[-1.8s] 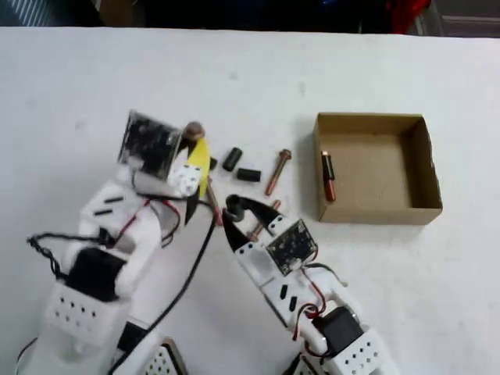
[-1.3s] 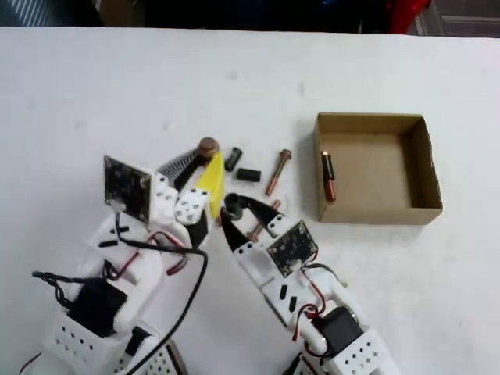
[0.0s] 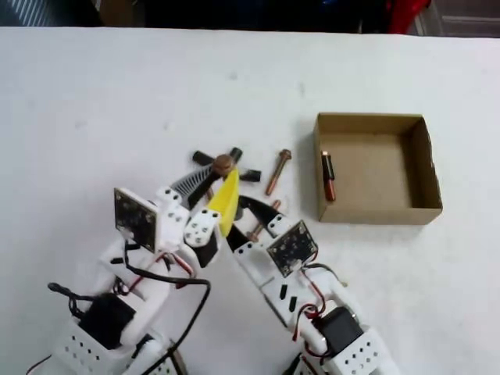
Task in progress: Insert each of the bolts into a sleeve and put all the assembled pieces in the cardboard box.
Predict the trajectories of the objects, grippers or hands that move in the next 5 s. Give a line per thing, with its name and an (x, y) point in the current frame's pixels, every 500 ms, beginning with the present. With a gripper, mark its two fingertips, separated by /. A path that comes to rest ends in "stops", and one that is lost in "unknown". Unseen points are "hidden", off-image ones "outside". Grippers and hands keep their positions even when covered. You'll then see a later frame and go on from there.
copper bolt: (224, 176) (229, 187) (233, 196) (235, 201) (238, 205) (246, 202) (256, 196) (276, 193) (316, 179) (344, 160) (351, 166)
black sleeve: (234, 208) hidden hidden hidden (238, 210) (247, 206) (256, 201) (277, 197) (316, 182) (342, 159) hidden
left gripper: (217, 170)/(236, 168) (222, 180)/(239, 179) (222, 186)/(243, 187) (209, 173)/(245, 181) (196, 160)/(247, 175) (143, 163)/(171, 172) (92, 174)/(96, 175) (101, 195)/(105, 196) (117, 212)/(122, 212) (127, 229)/(132, 229) (125, 230)/(130, 230)
right gripper: (223, 210)/(240, 198) (223, 210)/(240, 198) (224, 209)/(241, 198) (225, 209)/(243, 197) (227, 209)/(244, 196) (236, 203)/(254, 193) (246, 196)/(264, 189) (266, 192)/(286, 185) (306, 177)/(326, 172) (335, 158)/(353, 155) (343, 159)/(359, 158)

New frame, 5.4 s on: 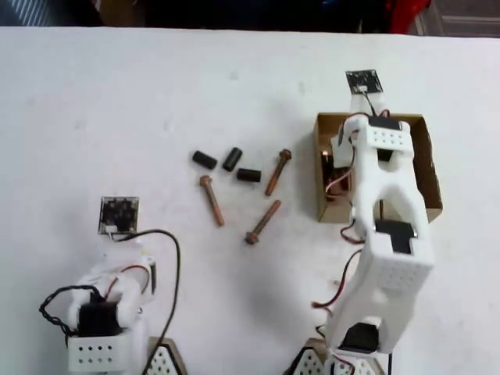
copper bolt: (347, 171) (345, 170) (344, 170) hidden (336, 173) (340, 170) stops
right gripper: (339, 164)/(354, 163) (337, 162)/(354, 162) (337, 159)/(362, 160) (323, 141)/(349, 139) (277, 146)/(301, 136) (248, 171)/(268, 155) (248, 179)/(257, 157) (249, 181)/(257, 160) (247, 184)/(253, 164) stops

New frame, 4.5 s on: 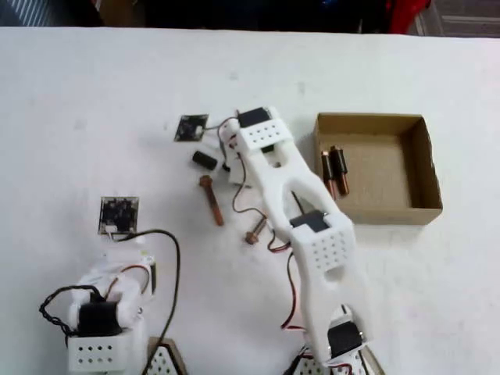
black sleeve: hidden hidden hidden hidden (244, 140) (264, 188) (268, 216) (283, 217) (289, 213) stops
left gripper: (125, 230)/(130, 230) (125, 230)/(130, 230) (125, 230)/(130, 230) (125, 230)/(130, 230) (125, 230)/(130, 230) (125, 230)/(130, 230) (125, 230)/(130, 230) (124, 230)/(129, 230) (113, 227)/(118, 227) (103, 215)/(109, 215) (130, 200)/(136, 201)
right gripper: (245, 184)/(251, 166) (246, 181)/(251, 166) (244, 174)/(250, 161) (236, 154)/(246, 142) (234, 145)/(252, 130) (253, 192)/(270, 179) (257, 216)/(274, 205) (273, 216)/(291, 207) (279, 213)/(297, 204) stops

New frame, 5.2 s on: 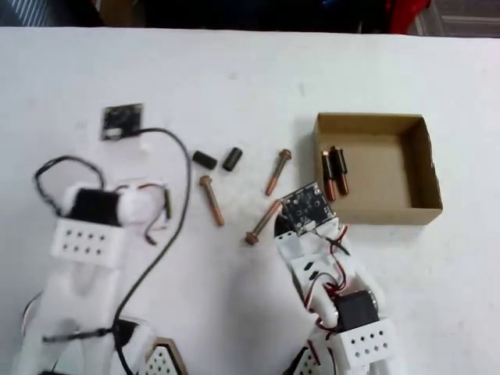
copper bolt: (212, 201) (212, 201) (212, 201) (212, 201) (208, 202) (202, 204) (201, 202) (193, 207) (181, 218) (176, 222) (173, 220)
black sleeve: (287, 216) (289, 216) (289, 217) (289, 217) (289, 218) (289, 218) (289, 218) (289, 218) (284, 220) (272, 222) (260, 223)
left gripper: (138, 195)/(145, 196) (177, 190)/(189, 192) (194, 188)/(241, 198) (191, 191)/(231, 192) (190, 195)/(219, 189) (192, 199)/(207, 194) (192, 197)/(206, 193) (185, 201)/(198, 198) (175, 211)/(187, 211) (171, 213)/(183, 214) (168, 210)/(181, 212)
right gripper: (277, 216)/(295, 207) (279, 216)/(297, 207) (279, 216)/(297, 208) (279, 216)/(297, 208) (279, 217)/(297, 208) (279, 217)/(297, 209) (279, 218)/(297, 209) (279, 218)/(297, 209) (274, 220)/(291, 211) (262, 223)/(279, 213) (249, 225)/(266, 213)

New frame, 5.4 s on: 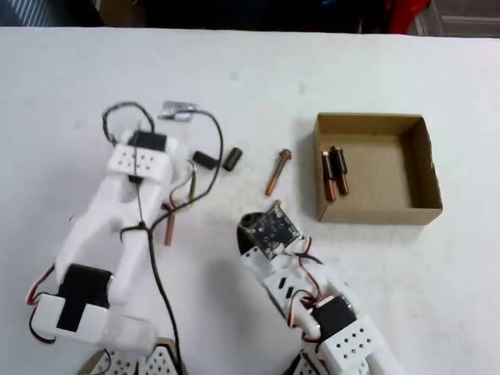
copper bolt: (171, 219) (158, 203) (160, 205) (161, 206) (162, 206) (162, 206) (157, 197) (152, 188) (152, 178) (167, 160) (188, 150)
black sleeve: (250, 223) (257, 220) (257, 220) (258, 219) (261, 218) (263, 216) (253, 214) (243, 211) (233, 209) (223, 207) (217, 205)
left gripper: (166, 207)/(179, 209) (155, 193)/(168, 198) (157, 194)/(170, 199) (159, 195)/(171, 200) (160, 196)/(172, 201) (161, 196)/(173, 202) (155, 185)/(169, 190) (150, 175)/(165, 179) (148, 164)/(164, 167) (160, 151)/(177, 152) (179, 144)/(197, 142)
right gripper: (238, 227)/(255, 214) (245, 223)/(263, 210) (245, 223)/(263, 210) (246, 222)/(264, 210) (249, 220)/(267, 208) (252, 219)/(270, 207) (242, 215)/(259, 203) (231, 210)/(248, 199) (221, 207)/(238, 196) (211, 205)/(227, 193) (204, 203)/(221, 190)

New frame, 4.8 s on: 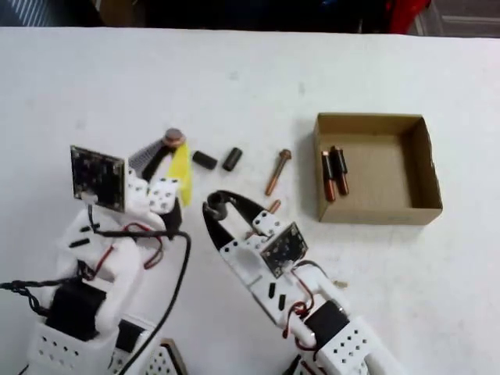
copper bolt: (177, 149) (201, 157) (205, 157) (206, 166) (209, 176) (214, 187) (218, 196) (221, 199) (224, 203) (249, 199) (302, 181)
black sleeve: (217, 206) (217, 205) (217, 205) (217, 206) (218, 206) (220, 205) (220, 206) (222, 207) (225, 207) (249, 202) (301, 185)
left gripper: (167, 143)/(185, 142) (192, 150)/(210, 149) (198, 150)/(216, 150) (199, 159)/(217, 158) (202, 170)/(220, 168) (207, 181)/(224, 180) (198, 184)/(214, 183) (170, 172)/(182, 172) (142, 160)/(150, 161) (128, 164)/(133, 165) (131, 191)/(136, 192)
right gripper: (205, 204)/(221, 191) (205, 203)/(221, 190) (205, 203)/(222, 190) (205, 204)/(222, 191) (206, 204)/(223, 191) (208, 203)/(226, 190) (209, 203)/(228, 190) (211, 202)/(230, 190) (213, 201)/(232, 189) (237, 195)/(257, 185) (290, 178)/(313, 172)

